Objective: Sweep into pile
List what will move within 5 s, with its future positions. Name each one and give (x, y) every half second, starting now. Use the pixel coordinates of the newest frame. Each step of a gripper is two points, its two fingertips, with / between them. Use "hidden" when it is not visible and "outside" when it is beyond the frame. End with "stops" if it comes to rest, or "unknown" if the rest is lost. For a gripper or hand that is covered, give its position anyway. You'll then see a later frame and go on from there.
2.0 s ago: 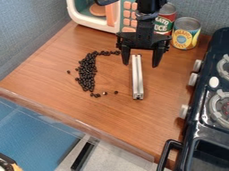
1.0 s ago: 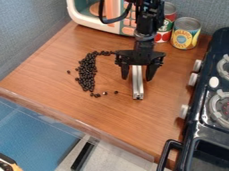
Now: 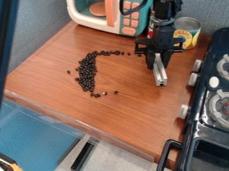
silver metal bar: (158, 64) (160, 62) (157, 61) (148, 57) (147, 57) (146, 56) (139, 55) (136, 54) (130, 54) (122, 55) (114, 57)
black robot gripper: (151, 69)/(165, 69) (153, 67)/(167, 67) (150, 66)/(164, 65) (142, 62)/(155, 61) (140, 63)/(153, 61) (139, 61)/(152, 60) (133, 60)/(146, 58) (130, 59)/(143, 57) (125, 59)/(137, 57) (118, 60)/(129, 57) (110, 62)/(121, 58)

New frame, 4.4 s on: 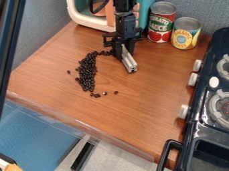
silver metal bar: (124, 55) (116, 56) (108, 58) (101, 60) (95, 59) (98, 56) (109, 48) (129, 61) (137, 72) (131, 76) (127, 78)
black beans: (90, 70) (89, 71) (88, 71) (87, 71) (85, 72) stops
black robot gripper: (119, 60)/(131, 56) (112, 61)/(123, 58) (104, 63)/(115, 59) (97, 65)/(107, 60) (92, 65)/(102, 59) (94, 61)/(105, 55) (106, 54)/(117, 49) (123, 67)/(137, 63) (130, 78)/(145, 76) (125, 81)/(139, 80) (121, 83)/(135, 81)

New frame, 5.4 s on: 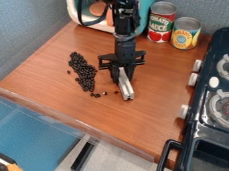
silver metal bar: (122, 78) (118, 80) (115, 79) (110, 78) (102, 77) (96, 76) (101, 72) (118, 72) (135, 71) (132, 77) (130, 77)
black beans: (84, 72) (84, 72) (84, 72) (84, 72) (83, 72) (80, 72) stops
black robot gripper: (116, 83)/(129, 81) (112, 85)/(126, 83) (109, 84)/(122, 83) (103, 83)/(117, 82) (96, 82)/(109, 80) (90, 81)/(103, 80) (94, 77)/(107, 76) (111, 76)/(125, 75) (128, 75)/(143, 74) (126, 79)/(144, 79) (122, 71)/(146, 72)

